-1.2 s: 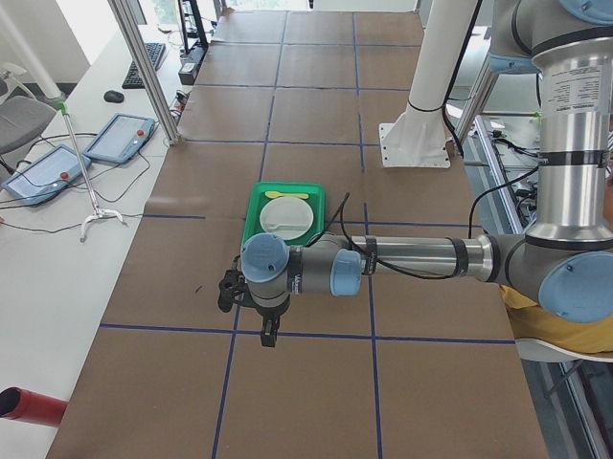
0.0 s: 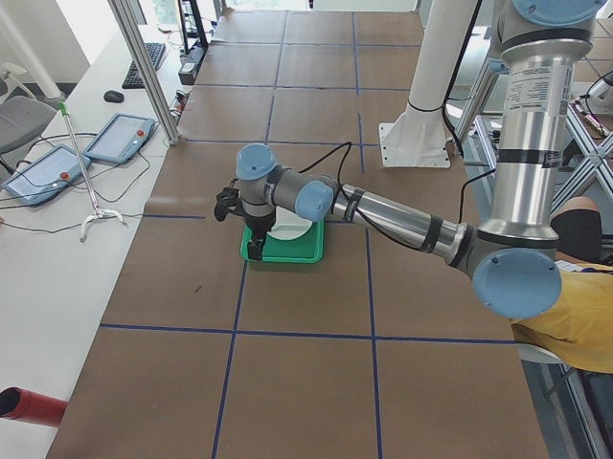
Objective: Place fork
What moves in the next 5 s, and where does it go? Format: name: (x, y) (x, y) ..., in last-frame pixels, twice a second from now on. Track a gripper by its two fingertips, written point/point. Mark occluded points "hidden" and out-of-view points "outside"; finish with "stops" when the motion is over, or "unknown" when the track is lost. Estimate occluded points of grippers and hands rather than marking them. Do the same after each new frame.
pale plastic fork: (286, 227) (286, 227) (286, 227) (286, 227) (286, 227) (288, 226) (290, 224) (289, 227) (284, 237) (279, 247) (279, 247)
robot gripper: (254, 259)/(256, 253) (267, 234)/(268, 229) (273, 229)/(275, 224) (277, 231)/(278, 225) (280, 234)/(281, 227) (283, 232)/(284, 226) (286, 229)/(287, 225) (286, 230)/(287, 227) (281, 240)/(282, 237) (276, 250)/(277, 247) (269, 257)/(270, 253)

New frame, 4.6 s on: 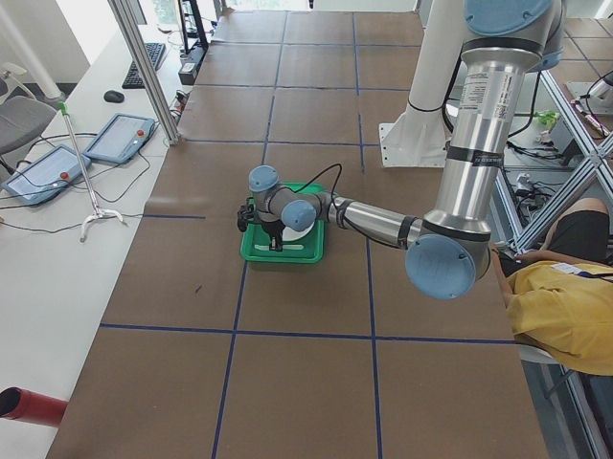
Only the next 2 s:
robot gripper: (276, 251)/(277, 248) (268, 258)/(269, 254) (260, 265)/(261, 260) (255, 287)/(257, 281) (253, 321)/(255, 315)

